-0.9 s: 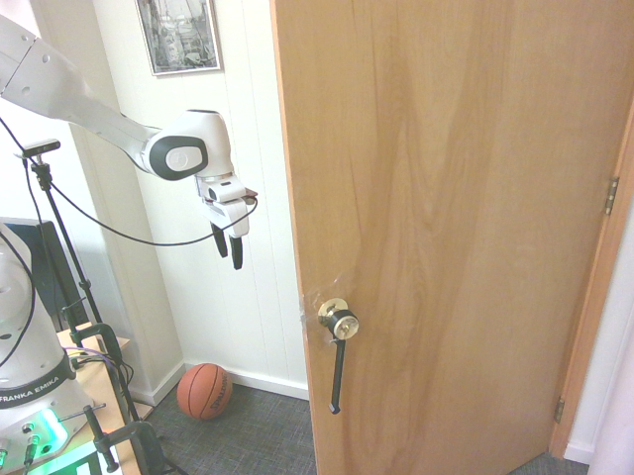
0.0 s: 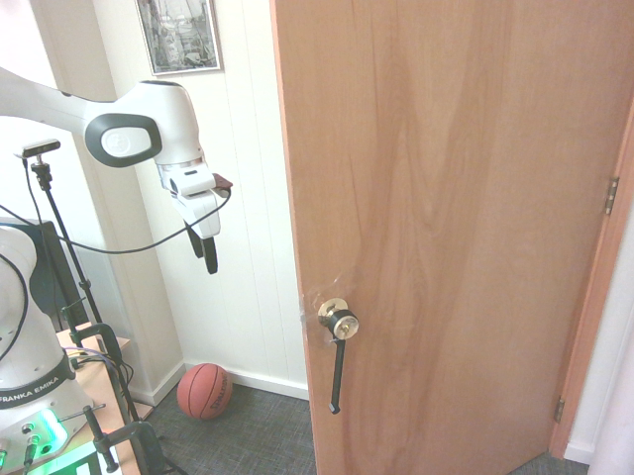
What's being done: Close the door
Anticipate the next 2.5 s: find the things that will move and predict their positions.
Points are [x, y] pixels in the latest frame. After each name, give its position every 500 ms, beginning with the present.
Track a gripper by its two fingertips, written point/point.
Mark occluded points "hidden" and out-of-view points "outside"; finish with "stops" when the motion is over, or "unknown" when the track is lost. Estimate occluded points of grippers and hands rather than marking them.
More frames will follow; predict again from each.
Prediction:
wooden door: [466, 247] [466, 247] [466, 247] [466, 247] [455, 235] [448, 208]
gripper: [215, 272]/[204, 257] [195, 305]/[195, 279] [235, 325]/[242, 287] [325, 320]/[322, 280] [330, 261]/[323, 231] [322, 201]/[312, 185]

